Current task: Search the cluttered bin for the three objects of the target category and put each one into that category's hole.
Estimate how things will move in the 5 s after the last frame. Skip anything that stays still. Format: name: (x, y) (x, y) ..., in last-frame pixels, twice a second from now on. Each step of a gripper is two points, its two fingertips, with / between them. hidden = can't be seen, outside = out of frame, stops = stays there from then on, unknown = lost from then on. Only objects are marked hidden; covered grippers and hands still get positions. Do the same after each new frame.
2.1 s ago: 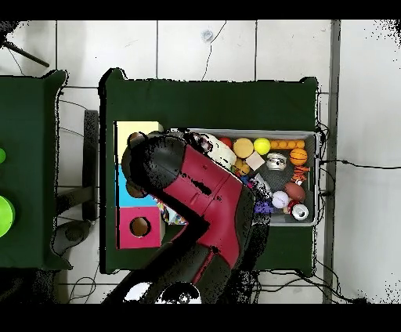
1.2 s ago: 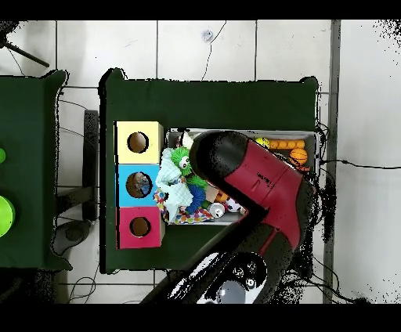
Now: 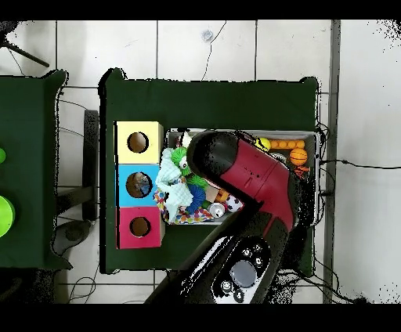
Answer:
gripper: (243, 154)/(243, 154) (239, 153)/(239, 153) (239, 156)/(239, 156) (240, 160)/(240, 160) (243, 168)/(243, 168) (244, 174)/(244, 174) (245, 176)/(245, 176) (252, 170)/(252, 170) (255, 158)/(255, 158) (250, 158)/(250, 158) (247, 160)/(247, 160)

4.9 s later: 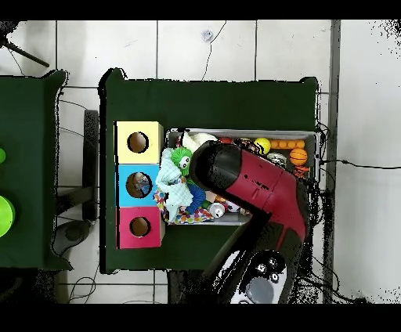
gripper: (247, 160)/(247, 160) (263, 158)/(263, 158) (281, 151)/(281, 151) (272, 139)/(272, 139) (263, 141)/(263, 141) (260, 152)/(260, 152) (252, 140)/(252, 140) (249, 132)/(249, 132) (253, 140)/(253, 140) (262, 135)/(262, 135) (268, 132)/(268, 132)

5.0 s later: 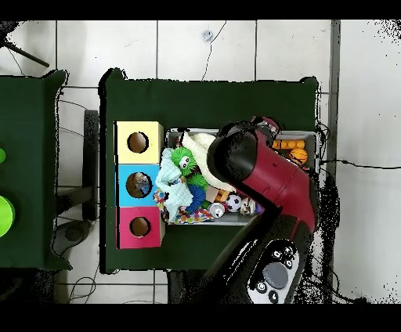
gripper: (268, 132)/(268, 132) (267, 135)/(267, 135) (264, 137)/(264, 137) (271, 134)/(271, 134) (275, 134)/(275, 134) (275, 133)/(275, 133) (282, 126)/(282, 126) (286, 151)/(286, 151) (274, 159)/(274, 159) (272, 161)/(272, 161) (269, 162)/(269, 162)

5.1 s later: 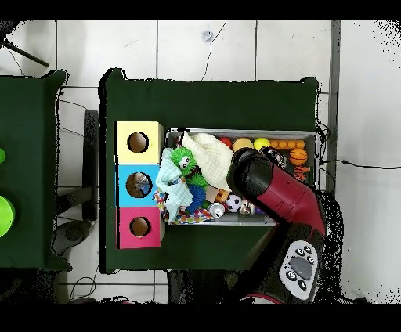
gripper: (270, 162)/(270, 162) (268, 164)/(268, 164) (271, 162)/(271, 162) (272, 163)/(272, 163) (273, 163)/(273, 163) (274, 164)/(274, 164) (274, 164)/(274, 164) (271, 159)/(271, 159) (276, 148)/(276, 148) (294, 143)/(294, 143) (299, 133)/(299, 133)

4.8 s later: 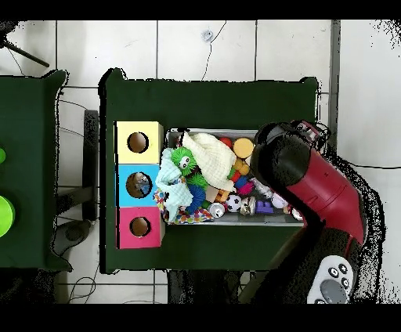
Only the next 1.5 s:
gripper: (300, 136)/(300, 136) (296, 133)/(296, 133) (298, 138)/(298, 138) (337, 147)/(337, 147)

